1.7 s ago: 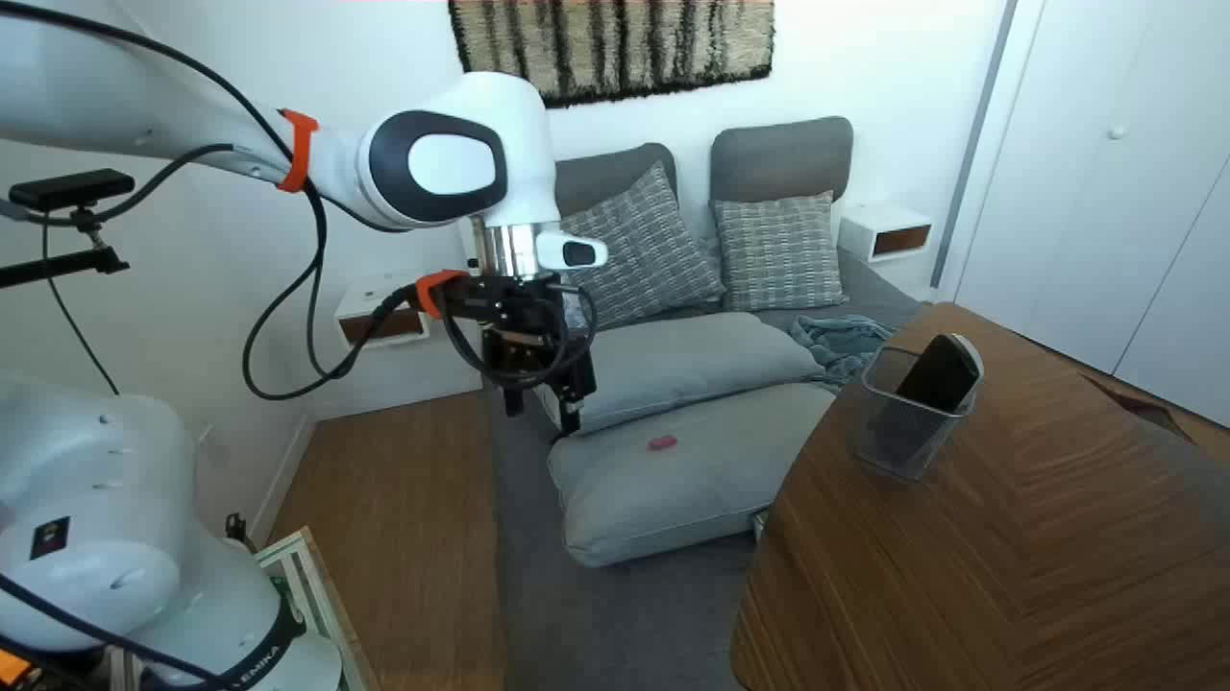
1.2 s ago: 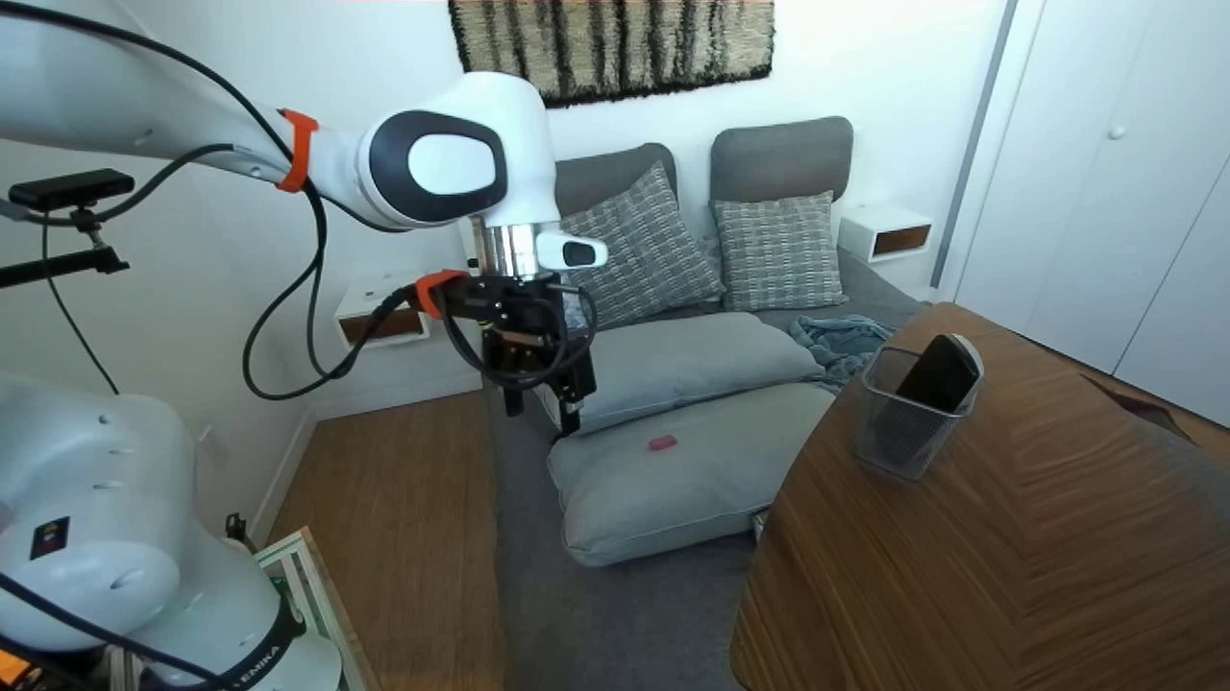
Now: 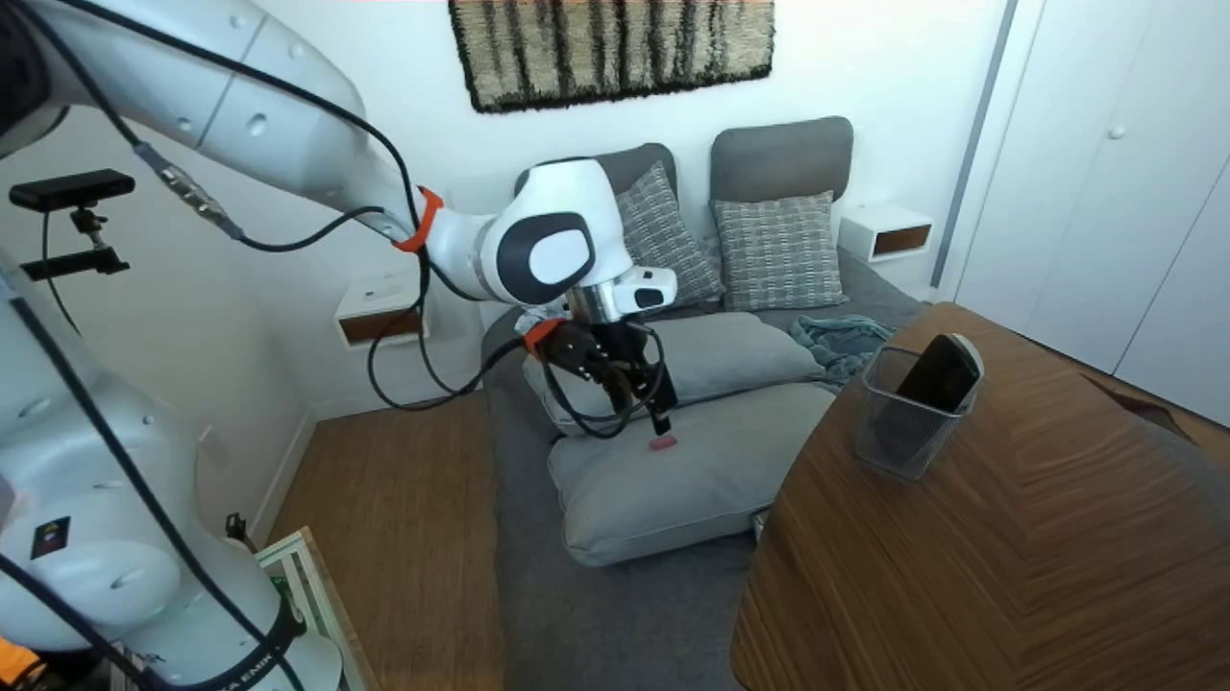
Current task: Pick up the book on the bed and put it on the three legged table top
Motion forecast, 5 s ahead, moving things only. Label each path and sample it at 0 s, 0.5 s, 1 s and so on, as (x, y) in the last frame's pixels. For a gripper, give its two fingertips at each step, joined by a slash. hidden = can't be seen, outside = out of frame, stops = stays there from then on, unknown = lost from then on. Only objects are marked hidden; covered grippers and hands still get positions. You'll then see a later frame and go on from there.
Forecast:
gripper: (661, 431)/(623, 412) (706, 437)/(668, 419) (708, 437)/(670, 418) (727, 450)/(696, 429) (761, 466)/(729, 448) (784, 495)/(750, 473) (786, 492)/(753, 471) (802, 497)/(770, 473) (809, 513)/(779, 486) (808, 526)/(781, 496) (814, 536)/(795, 511)

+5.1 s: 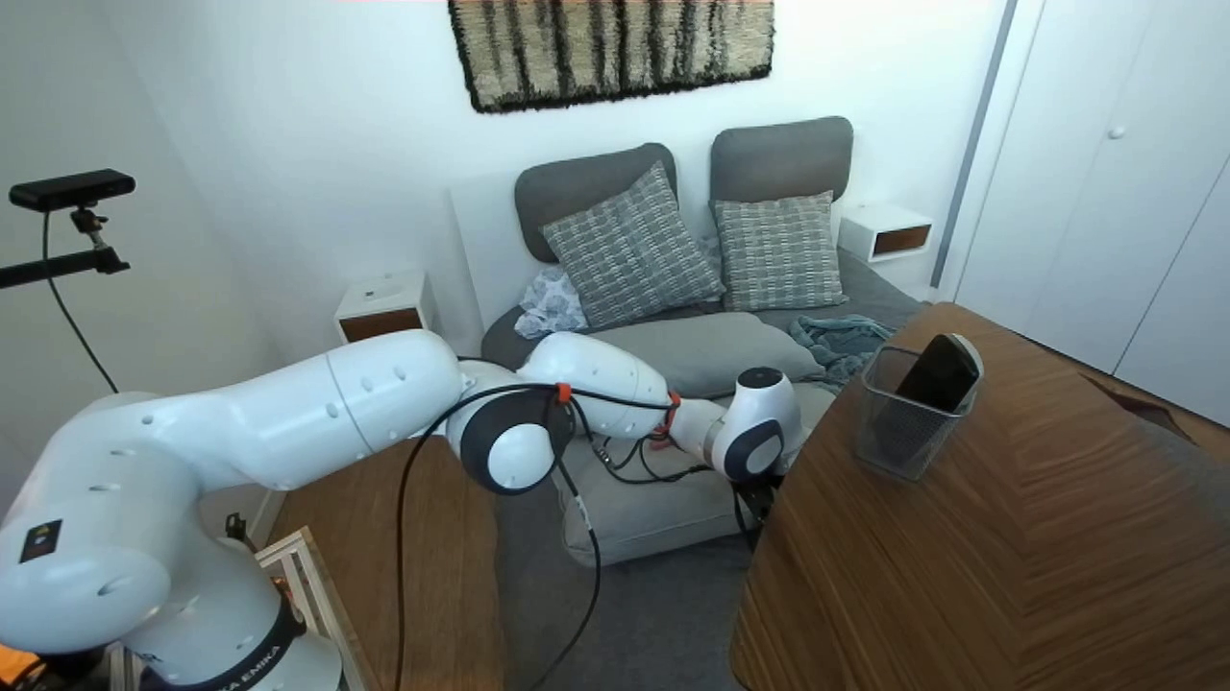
gripper: (815, 536)/(797, 514) (810, 530)/(806, 524) (801, 516)/(801, 516) (780, 489)/(779, 489) (800, 474)/(784, 460) (809, 496)/(782, 472) (813, 521)/(785, 491) (826, 535)/(799, 502) (819, 540)/(794, 508) (800, 539)/(784, 520) (790, 540)/(769, 514)

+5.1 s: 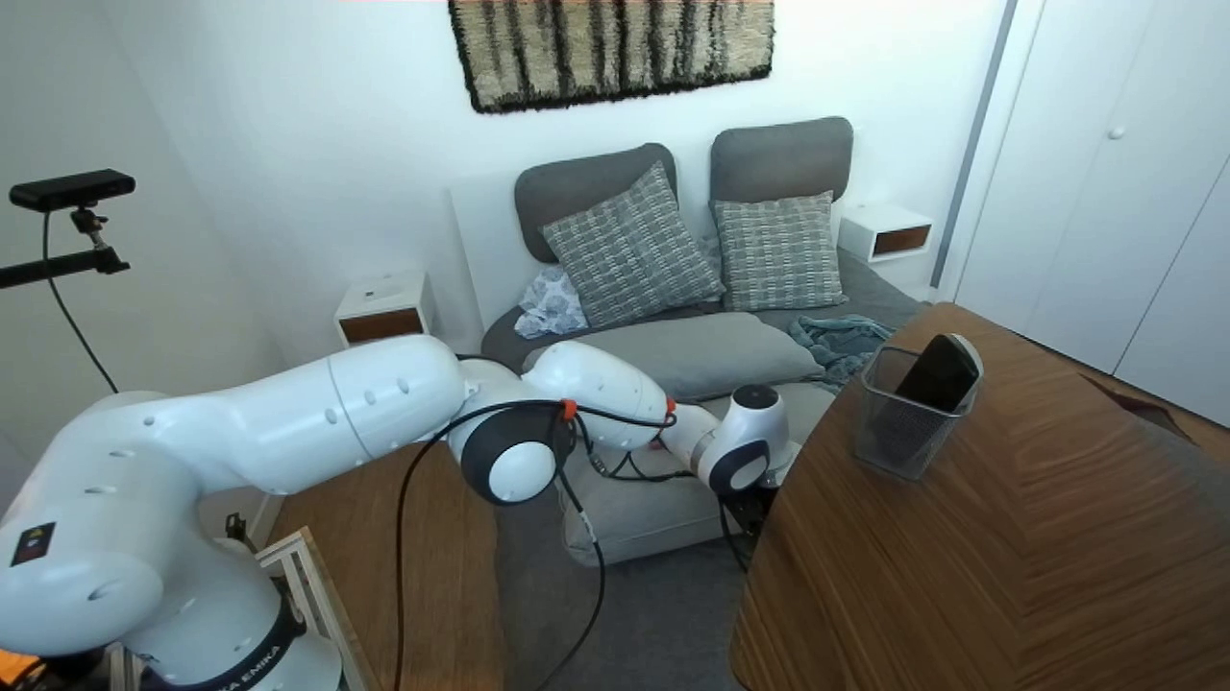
thick book with colorful blue cover: hidden hidden hidden (817, 493) (816, 438) (797, 397) (780, 360) (776, 344) (782, 304) (821, 293) (860, 282)
gripper: (789, 541)/(769, 515) (777, 545)/(768, 533) (791, 511)/(780, 501) (811, 450)/(799, 443) (819, 379)/(805, 378) (773, 301)/(760, 307) (763, 306)/(751, 313) (749, 292)/(739, 302) (741, 249)/(734, 262) (771, 201)/(766, 218) (819, 195)/(814, 213)

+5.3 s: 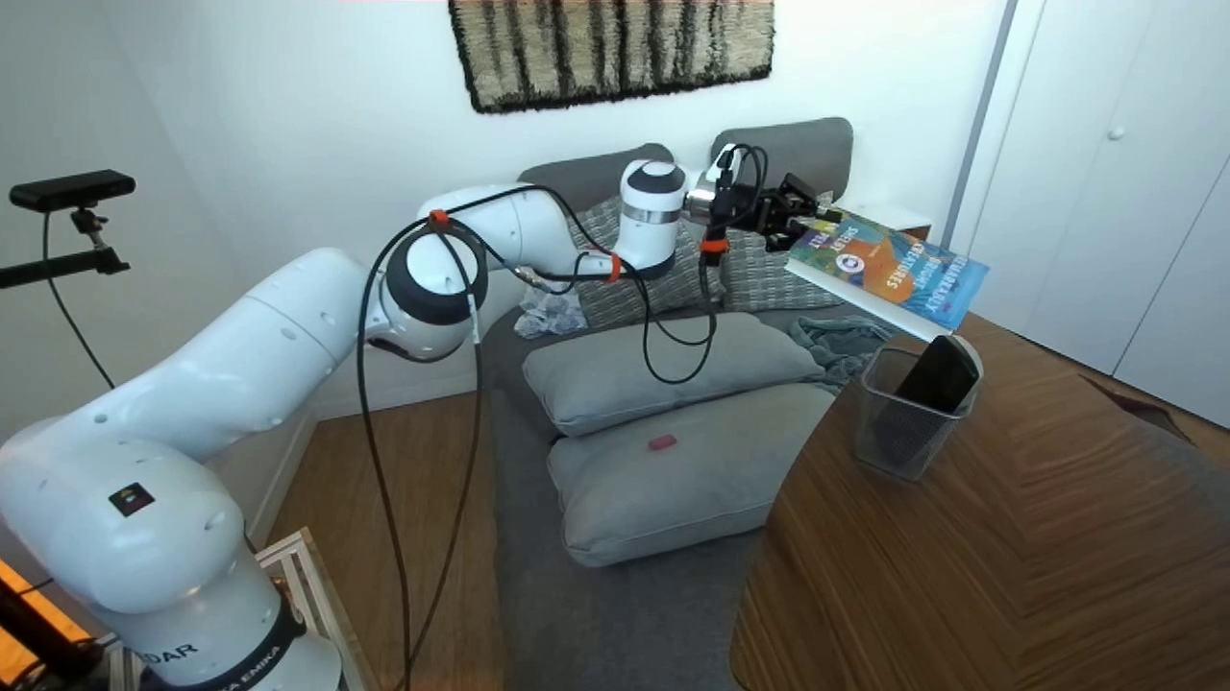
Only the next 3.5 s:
thick book with colorful blue cover: (886, 274) (898, 296) (926, 344) (952, 362) (932, 344) (924, 349) (932, 360) (956, 370)
gripper: (838, 215)/(832, 232) (837, 238)/(830, 255) (873, 275)/(865, 293) (900, 297)/(892, 314) (877, 282)/(869, 299) (878, 280)/(862, 314) (878, 301)/(850, 341) (905, 333)/(868, 364)

